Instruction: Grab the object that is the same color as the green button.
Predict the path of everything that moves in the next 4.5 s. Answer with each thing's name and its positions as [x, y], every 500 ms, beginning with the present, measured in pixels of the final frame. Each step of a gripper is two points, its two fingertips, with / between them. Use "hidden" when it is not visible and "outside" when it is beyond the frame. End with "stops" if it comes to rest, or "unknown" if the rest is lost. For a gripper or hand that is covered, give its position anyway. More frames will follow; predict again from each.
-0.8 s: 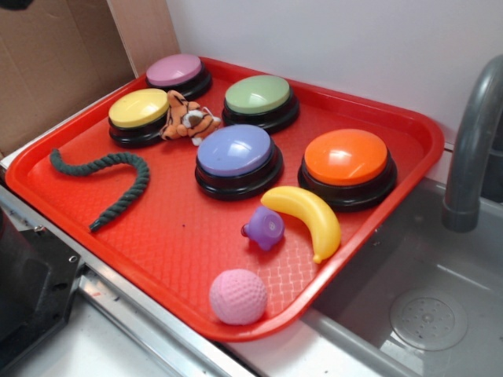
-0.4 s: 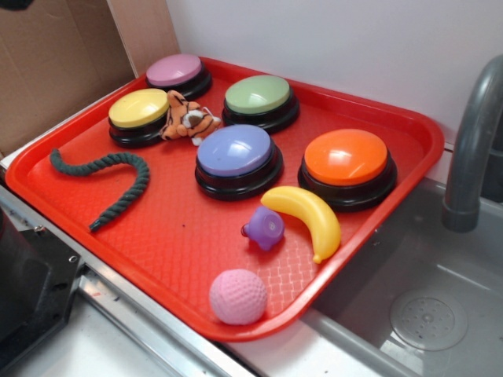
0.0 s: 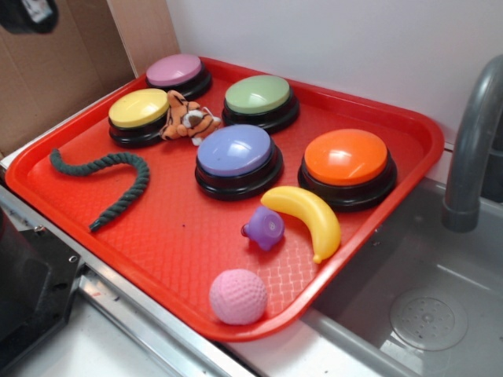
dark green rope: [123, 159] [123, 159] [123, 159] [123, 159] [123, 159] [123, 160] [123, 163] [124, 165] [132, 156] [140, 147]
robot's right gripper: outside/[42, 24] [6, 83]/[69, 68] [19, 127]/[81, 108] [34, 153]/[91, 133] [45, 166]/[100, 147] [48, 174]/[101, 155] [56, 175]/[90, 161] [63, 172]/[81, 165] [59, 144]/[76, 140] [106, 94]/[122, 95]

